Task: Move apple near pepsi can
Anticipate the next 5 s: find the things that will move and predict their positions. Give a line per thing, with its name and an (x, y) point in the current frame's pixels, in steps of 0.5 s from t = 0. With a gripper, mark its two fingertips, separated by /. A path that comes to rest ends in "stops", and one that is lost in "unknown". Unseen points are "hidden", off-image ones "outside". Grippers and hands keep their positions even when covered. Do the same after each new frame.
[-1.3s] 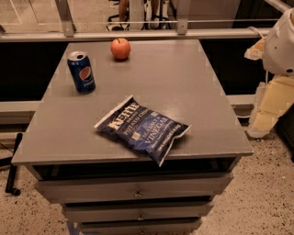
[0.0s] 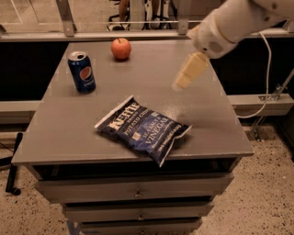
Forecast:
red apple: (120, 49) (120, 49) (120, 49) (120, 49) (120, 49) (120, 49) (120, 49) (122, 48) (120, 50) (118, 63) (113, 72)
robot gripper: (176, 88)/(188, 34) (172, 86)/(186, 33) (165, 83)/(182, 33) (145, 74)/(168, 34) (129, 68)/(154, 36) (115, 64)/(139, 38) (109, 56)/(129, 37) (114, 52)/(126, 40) (115, 54)/(123, 42) (115, 69)/(121, 53) (111, 79)/(116, 60)

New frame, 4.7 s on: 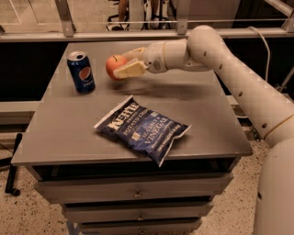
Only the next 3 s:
red apple: (118, 67) (110, 74) (106, 78) (105, 79) (110, 79) stops
robot gripper: (115, 74)/(121, 57) (109, 81)/(114, 62) (105, 85)/(109, 65) (103, 88)/(108, 65) (105, 90)/(113, 60) (127, 84)/(139, 47) (148, 77)/(164, 34)

